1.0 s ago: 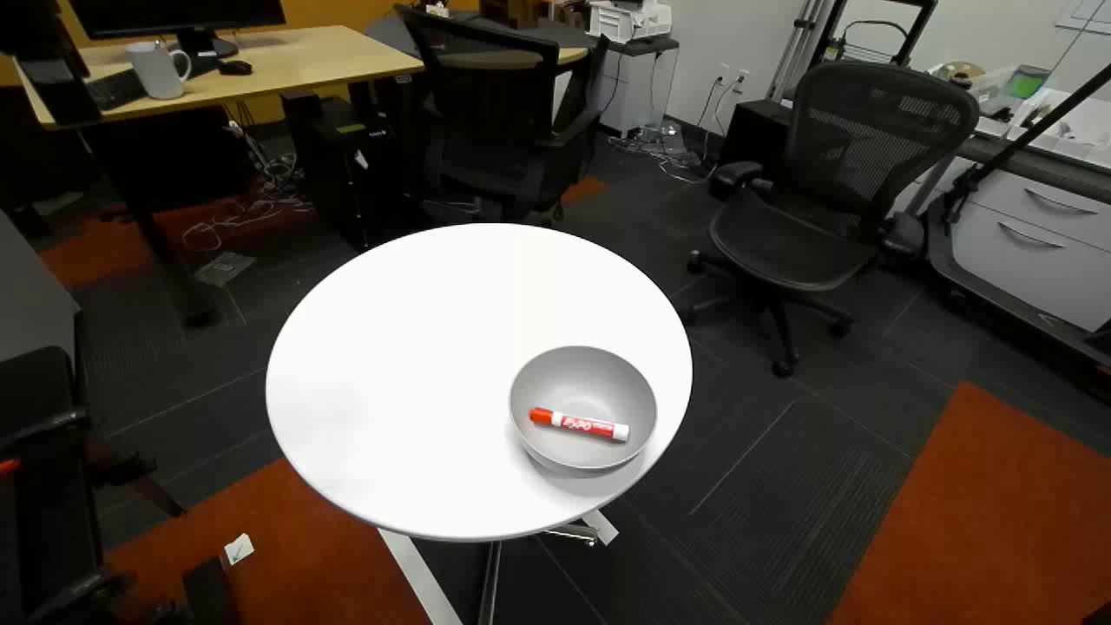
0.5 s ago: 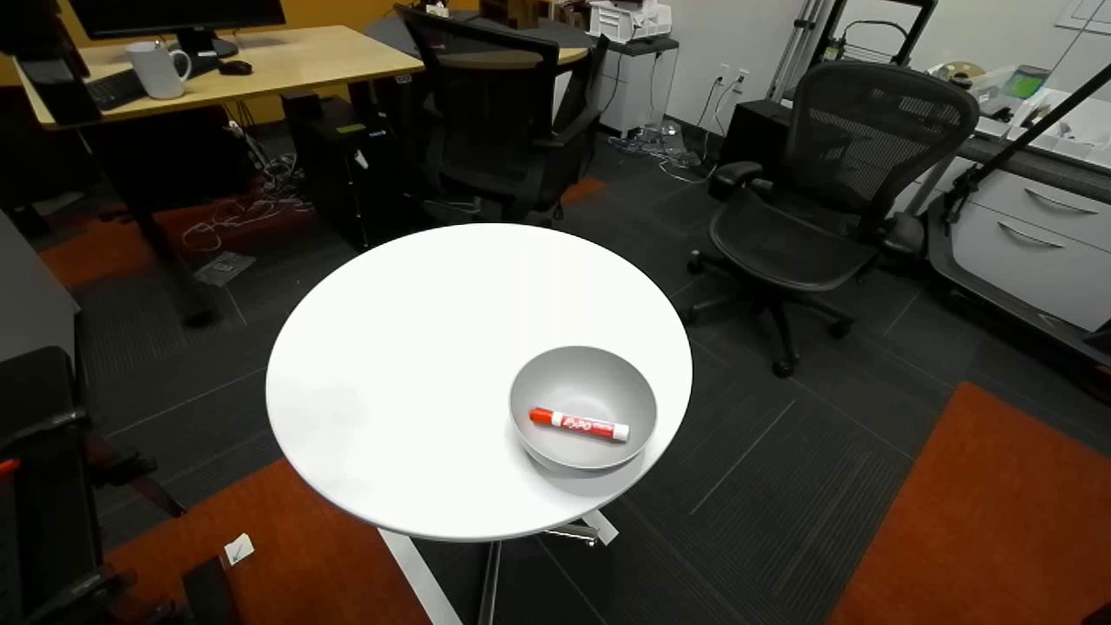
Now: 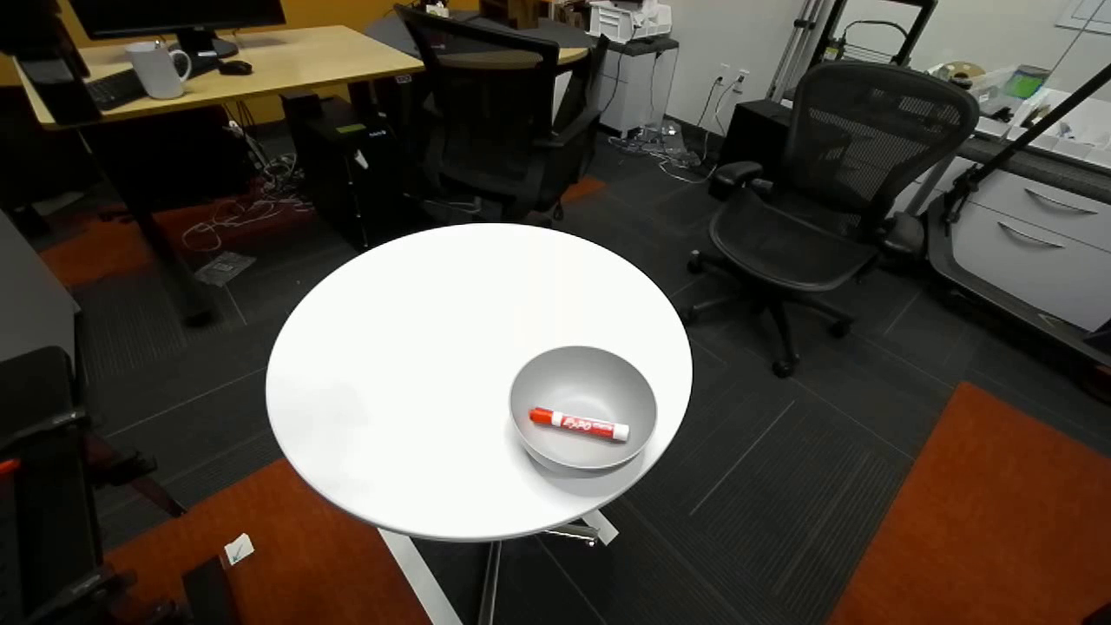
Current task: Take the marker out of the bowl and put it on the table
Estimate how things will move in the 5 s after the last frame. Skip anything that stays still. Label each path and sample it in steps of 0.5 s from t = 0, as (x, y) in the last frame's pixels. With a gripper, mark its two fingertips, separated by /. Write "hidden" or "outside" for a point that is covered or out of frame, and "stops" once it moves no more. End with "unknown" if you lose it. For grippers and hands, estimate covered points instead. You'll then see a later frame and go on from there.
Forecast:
red Expo marker: (578, 425) (578, 425) (578, 425) (578, 425) (578, 425) (578, 425) (578, 425) (578, 425) (578, 425) (584, 411) (589, 396)
gripper: (92, 116)/(78, 75) (140, 116)/(127, 74) (275, 148)/(274, 101) (426, 222)/(427, 164) (531, 295)/(531, 235) (554, 359)/(561, 300) (582, 404)/(593, 345) (587, 440)/(599, 383) (577, 463)/(588, 408) (587, 444)/(591, 420) (598, 418)/(600, 406)

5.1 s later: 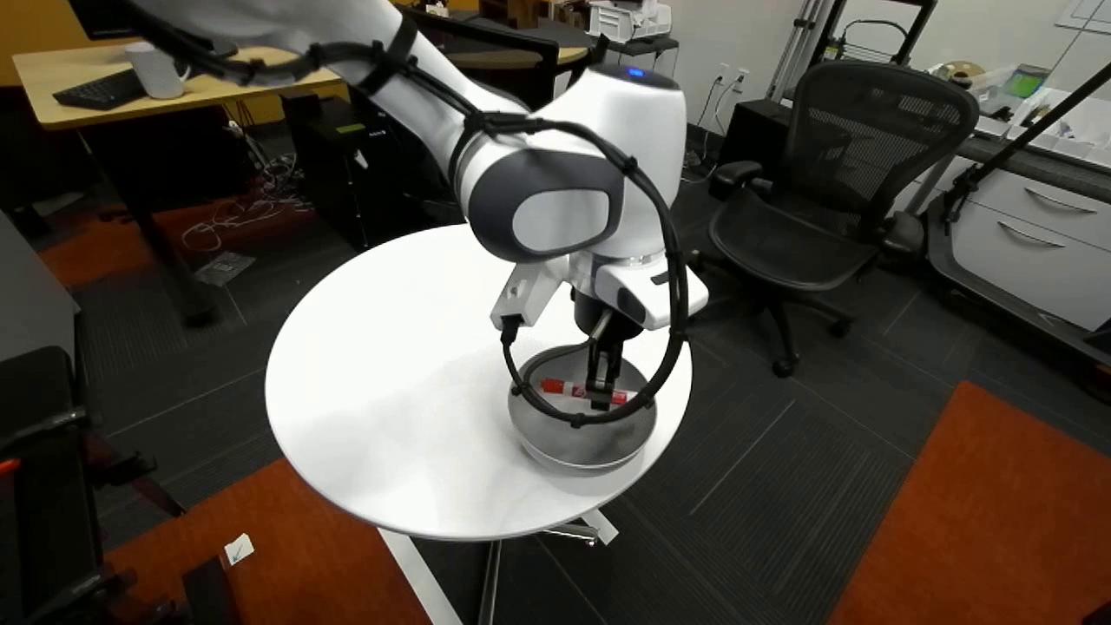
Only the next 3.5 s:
red Expo marker: (590, 394) (535, 342) (480, 301) (425, 331) (369, 360) (363, 381) (375, 399) (384, 413)
gripper: (601, 408)/(603, 396) (593, 323)/(595, 311) (488, 314)/(491, 302) (381, 353)/(386, 341) (364, 377)/(370, 365) (378, 393)/(382, 381) (390, 401)/(392, 390) (399, 412)/(404, 378)

